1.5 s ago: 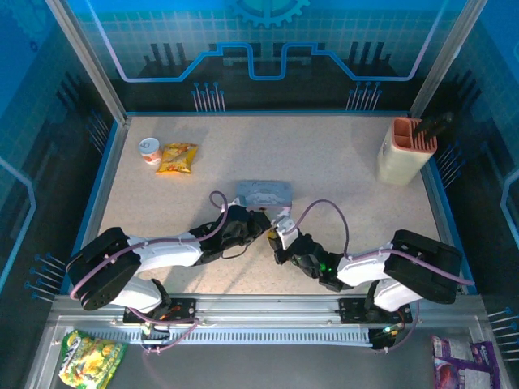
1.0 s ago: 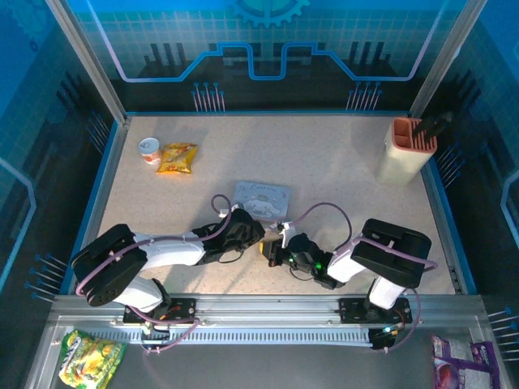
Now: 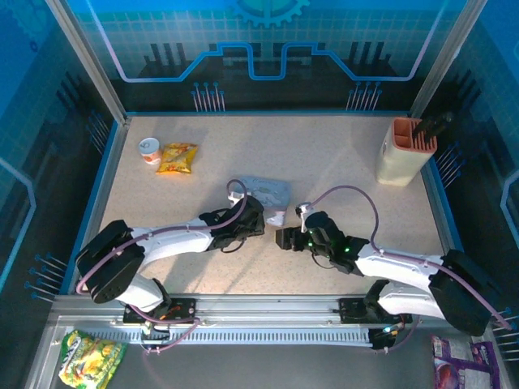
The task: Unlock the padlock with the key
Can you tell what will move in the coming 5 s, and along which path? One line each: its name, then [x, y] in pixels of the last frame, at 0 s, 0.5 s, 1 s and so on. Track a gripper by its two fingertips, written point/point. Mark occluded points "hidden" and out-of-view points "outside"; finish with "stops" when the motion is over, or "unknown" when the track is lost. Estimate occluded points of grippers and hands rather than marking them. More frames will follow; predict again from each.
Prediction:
blue and pink tin box: [262, 201] [267, 201] [271, 202] [276, 202] [276, 198] [277, 192] stops
small black padlock: hidden hidden hidden [264, 229] [267, 226] [272, 220] [271, 220] [269, 218] [267, 216] [268, 216] [272, 217]
small silver key: hidden hidden hidden [264, 241] [266, 238] [268, 231] [267, 231] [263, 230] [261, 227] [262, 227] [265, 228]
robot's left gripper: [257, 221]/[260, 221] [264, 225]/[266, 225] [258, 225]/[271, 226] [230, 200]/[251, 198] [232, 195]/[254, 194] [240, 194]/[260, 191] stops
robot's right gripper: [278, 232]/[294, 229] [290, 230]/[307, 228] [292, 230]/[309, 228] [279, 240]/[294, 238] [273, 225]/[289, 224] [281, 222]/[293, 222] [275, 225]/[282, 226] [269, 217]/[273, 218] [269, 214]/[273, 215] [272, 213]/[272, 213] [277, 215]/[277, 215]

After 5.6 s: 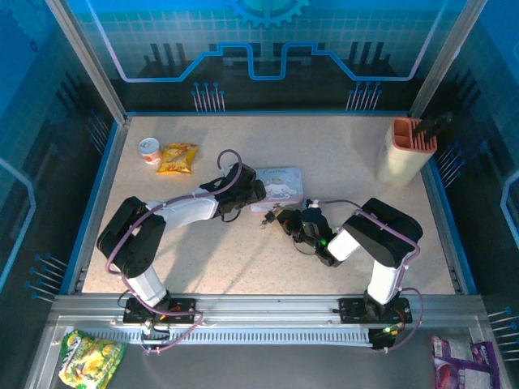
small black padlock: [272, 215] [275, 211] [280, 211] [285, 212] [295, 214] [307, 218] [311, 227] [310, 240] [310, 254] [306, 250] [305, 250]
small silver key: [264, 224] [266, 219] [271, 217] [275, 218] [285, 221] [297, 226] [304, 236] [305, 251] [307, 265] [302, 260] [300, 259]
robot's left gripper: [238, 197]/[259, 191] [239, 198]/[259, 191] [239, 198]/[259, 191] [238, 199]/[259, 191] [241, 202]/[263, 195] [206, 205]/[231, 200] [184, 212]/[211, 210] [182, 215]/[211, 212] [181, 215]/[210, 213] [180, 216]/[209, 213] [178, 206]/[208, 203]
robot's right gripper: [278, 214]/[279, 214] [282, 212]/[282, 212] [286, 210]/[286, 210] [292, 210]/[292, 211] [295, 210]/[295, 210] [314, 214]/[314, 214] [323, 215]/[323, 215] [311, 237]/[311, 237] [310, 250]/[310, 250] [310, 244]/[320, 244] [329, 211]/[356, 211]

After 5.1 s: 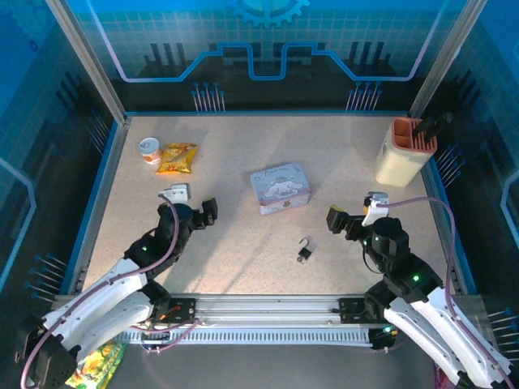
robot's left gripper: [178, 201]/[209, 199] [180, 186]/[211, 191] [168, 189]/[197, 191] [165, 181]/[193, 180] stops
robot's right gripper: [333, 206]/[362, 206] [332, 205]/[363, 196] [330, 203]/[359, 195] [329, 192]/[357, 185] [340, 180]/[369, 177] stops

